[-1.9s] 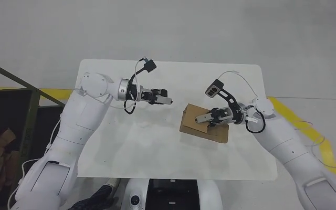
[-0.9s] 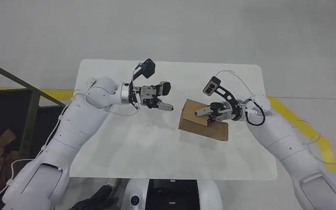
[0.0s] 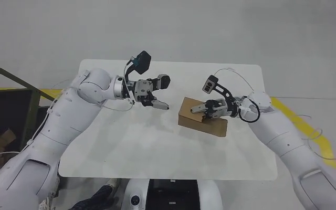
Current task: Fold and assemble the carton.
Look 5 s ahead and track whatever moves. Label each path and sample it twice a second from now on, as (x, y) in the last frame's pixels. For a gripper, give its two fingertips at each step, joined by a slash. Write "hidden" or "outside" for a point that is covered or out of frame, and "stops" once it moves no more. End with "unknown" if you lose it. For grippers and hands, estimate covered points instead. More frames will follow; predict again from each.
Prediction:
brown cardboard carton: (201, 117) (200, 116) (197, 112) (194, 111) (191, 112) (190, 112) (191, 111) (191, 108) stops
robot's left gripper: (170, 81)/(167, 110) (173, 86)/(173, 119) (176, 88)/(175, 124) (176, 91)/(174, 124) (177, 94)/(174, 126) (179, 96)/(175, 127) (180, 100)/(177, 123) (177, 98)/(174, 121) stops
robot's right gripper: (191, 110)/(191, 111) (189, 110)/(189, 111) (187, 106)/(187, 107) (184, 108)/(184, 108) (180, 109)/(179, 109) (178, 108)/(178, 108) (181, 103)/(176, 112) (191, 97)/(186, 105) (191, 100)/(187, 106) (195, 96)/(188, 104) (194, 98)/(191, 101)

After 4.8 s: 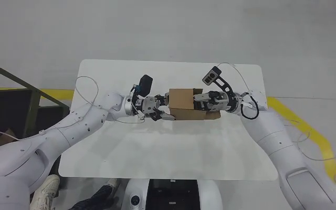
robot's left gripper: (177, 98)/(175, 119) (177, 99)/(175, 119) (178, 99)/(175, 119) (178, 99)/(176, 120) (180, 102)/(177, 123) (180, 103)/(178, 124) (180, 103)/(177, 124) (180, 102)/(178, 124) (178, 96)/(173, 128) (180, 90)/(174, 125) (169, 77)/(166, 111)
robot's right gripper: (194, 97)/(190, 102) (193, 100)/(192, 101) (198, 95)/(198, 95) (203, 95)/(203, 95) (193, 105)/(193, 105) (183, 109)/(183, 109) (178, 111)/(178, 111) (176, 111)/(176, 111) (180, 109)/(180, 109) (184, 105)/(184, 105) (190, 102)/(189, 102)

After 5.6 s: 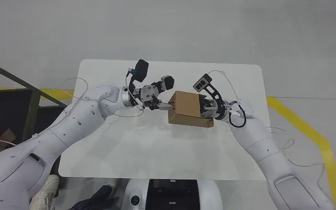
robot's left gripper: (173, 81)/(173, 110) (175, 82)/(175, 110) (173, 77)/(172, 107) (178, 84)/(176, 119) (181, 88)/(179, 122) (184, 91)/(181, 124) (185, 91)/(183, 123) (185, 90)/(183, 122) (186, 89)/(183, 122) (184, 88)/(182, 121) (183, 89)/(181, 123)
robot's right gripper: (182, 106)/(182, 106) (178, 109)/(178, 109) (182, 106)/(182, 106) (184, 103)/(183, 103) (180, 105)/(180, 106) (176, 108)/(176, 108) (174, 108)/(174, 108) (181, 105)/(180, 105) stops

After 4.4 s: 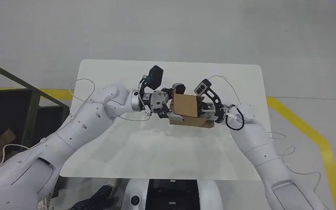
robot's left gripper: (185, 88)/(183, 121) (182, 87)/(180, 121) (181, 88)/(179, 123) (183, 93)/(182, 118) (184, 92)/(183, 117) (184, 91)/(183, 115) (183, 91)/(182, 114) (183, 90)/(182, 114) (183, 89)/(182, 113) (184, 90)/(183, 111) (186, 90)/(185, 111)
robot's right gripper: (180, 108)/(180, 108) (181, 107)/(181, 107) (181, 106)/(181, 106) (180, 107)/(180, 107) (183, 105)/(183, 105) (185, 105)/(184, 105) (185, 107)/(185, 107) (186, 106)/(186, 107) (190, 103)/(190, 103) (188, 103)/(188, 103) (184, 102)/(184, 102)

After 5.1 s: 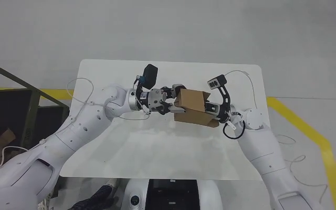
brown cardboard carton: (195, 108) (196, 108) (195, 108) (195, 107) (194, 108) (194, 106) (194, 108) (195, 110) (193, 107) (185, 101) (181, 99)
robot's left gripper: (186, 90)/(185, 111) (187, 91)/(186, 112) (185, 89)/(185, 111) (187, 90)/(186, 112) (184, 89)/(184, 110) (181, 89)/(180, 119) (182, 91)/(181, 121) (184, 96)/(184, 115) (181, 94)/(181, 113) (171, 89)/(172, 107) (169, 87)/(171, 106)
robot's right gripper: (184, 102)/(184, 102) (182, 103)/(182, 103) (183, 104)/(183, 104) (177, 104)/(177, 104) (186, 102)/(186, 102) (186, 102)/(186, 102) (183, 105)/(183, 105) (182, 106)/(182, 106) (187, 102)/(187, 102) (209, 93)/(209, 93) (196, 107)/(196, 107)

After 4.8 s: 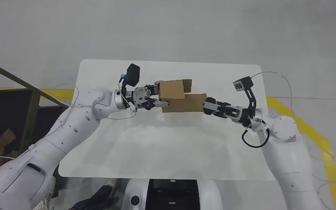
brown cardboard carton: (181, 97) (183, 102) (185, 106) (187, 109) (189, 112) (189, 113) (184, 107) (178, 106) (174, 110) stops
robot's left gripper: (168, 86)/(169, 104) (171, 91)/(172, 110) (174, 95)/(174, 113) (174, 95)/(174, 114) (179, 101)/(178, 121) (177, 100)/(177, 119) (175, 96)/(175, 116) (165, 93)/(166, 114) (160, 99)/(161, 120) stops
robot's right gripper: (203, 104)/(202, 104) (194, 106)/(194, 106) (187, 110)/(187, 110) (204, 98)/(204, 98) (200, 88)/(200, 88) (197, 95)/(197, 95) (196, 101)/(196, 101) (206, 97)/(206, 97) (202, 100)/(202, 100) (188, 95)/(188, 95) (183, 97)/(183, 97)

